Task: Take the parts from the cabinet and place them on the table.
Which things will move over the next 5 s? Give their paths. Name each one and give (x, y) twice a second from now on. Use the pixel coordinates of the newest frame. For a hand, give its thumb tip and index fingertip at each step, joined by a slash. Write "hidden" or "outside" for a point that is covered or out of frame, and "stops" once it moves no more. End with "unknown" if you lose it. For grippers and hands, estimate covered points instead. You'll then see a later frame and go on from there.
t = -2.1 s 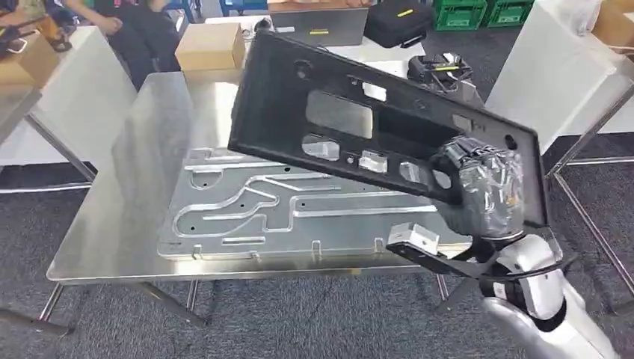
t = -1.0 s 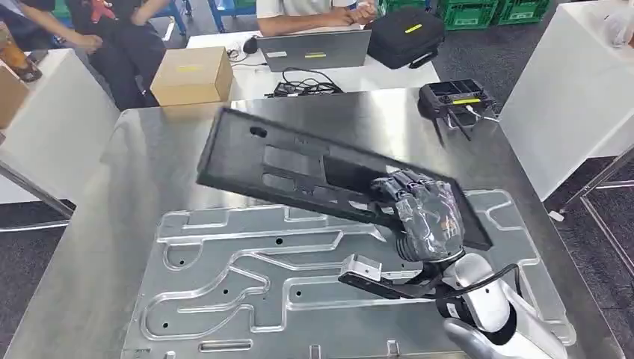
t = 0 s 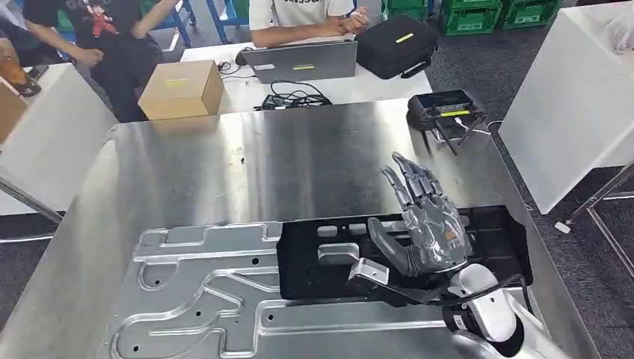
black plastic license plate holder: (403, 253) (402, 255) (387, 251) (396, 229) (393, 204) (412, 186) (445, 176) (486, 171) (535, 185) (577, 209) (612, 238)
right five-fingered robot hand: (371, 219)/(383, 168) (378, 252)/(382, 213) (392, 230)/(403, 182) (402, 219)/(419, 164) (421, 214)/(439, 161) (423, 217)/(436, 160) (420, 218)/(434, 162) (416, 219)/(431, 165) (412, 219)/(428, 165) stops

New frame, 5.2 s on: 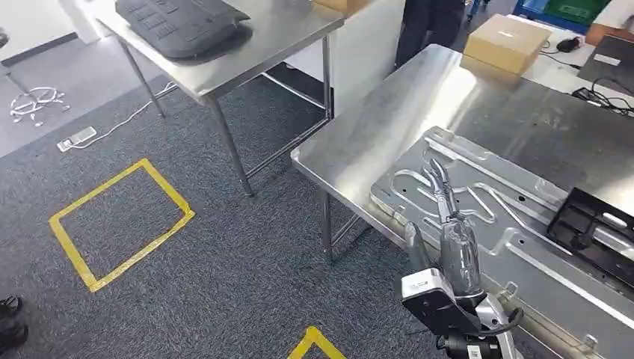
black plastic license plate holder: (626, 250) (630, 285) hidden hidden hidden hidden hidden hidden hidden hidden hidden
right five-fingered robot hand: (409, 223)/(425, 170) (397, 229)/(407, 172) (389, 230)/(397, 172) (399, 216)/(408, 161) (415, 205)/(427, 152) (402, 214)/(413, 159) (390, 227)/(398, 173) (376, 240)/(382, 185) (376, 246)/(379, 191) (372, 256)/(374, 203) (366, 268)/(367, 217)

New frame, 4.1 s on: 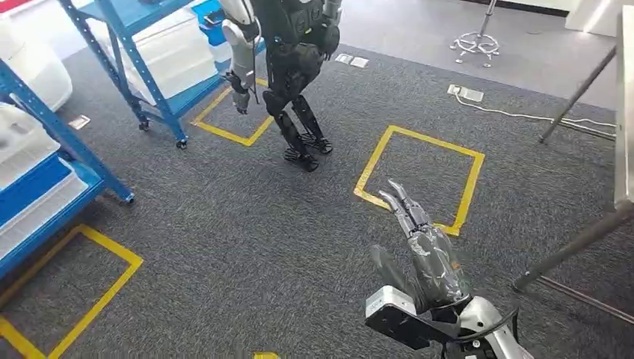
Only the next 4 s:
right five-fingered robot hand: (376, 247)/(379, 192) (371, 259)/(373, 206) (365, 271)/(366, 220) (358, 283)/(359, 234) (375, 309)/(384, 276) outside outside outside outside

